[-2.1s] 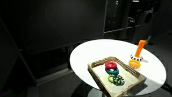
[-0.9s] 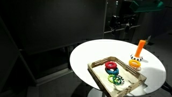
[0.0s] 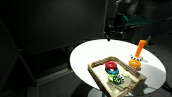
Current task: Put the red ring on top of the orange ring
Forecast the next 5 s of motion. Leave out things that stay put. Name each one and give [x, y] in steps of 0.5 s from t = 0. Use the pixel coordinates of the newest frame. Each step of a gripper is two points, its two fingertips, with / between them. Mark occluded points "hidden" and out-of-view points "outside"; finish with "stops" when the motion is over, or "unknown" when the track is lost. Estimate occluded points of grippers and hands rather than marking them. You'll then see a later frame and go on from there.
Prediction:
red ring: [111, 65] [111, 65] [111, 65] [111, 65] [111, 65] [111, 65] [111, 65] [111, 62] [110, 56] [117, 53] [124, 51]
gripper: [120, 40]/[109, 41] [124, 47]/[114, 50] [121, 54]/[111, 56] [122, 58]/[112, 61] [122, 61]/[113, 64] [121, 63]/[112, 65] [119, 64]/[113, 66] [116, 62]/[113, 63] [116, 56]/[112, 56] [123, 52]/[119, 53] [133, 51]/[128, 51]

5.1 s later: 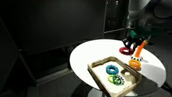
red ring: [126, 51] [127, 51] [131, 49] [135, 52] [138, 57] [139, 59] [138, 60] stops
gripper: [134, 51]/[129, 51] [134, 51]/[130, 52] [138, 49]/[133, 49] [142, 51]/[138, 51] [145, 57]/[141, 58] [147, 59]/[143, 59] [145, 60]/[141, 60] [145, 61]/[139, 61] [149, 58]/[136, 58] [150, 53]/[137, 52] [147, 49]/[134, 49]

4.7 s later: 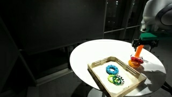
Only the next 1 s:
gripper: [149, 51]/[136, 51] [147, 49]/[134, 49] [151, 45]/[139, 47]

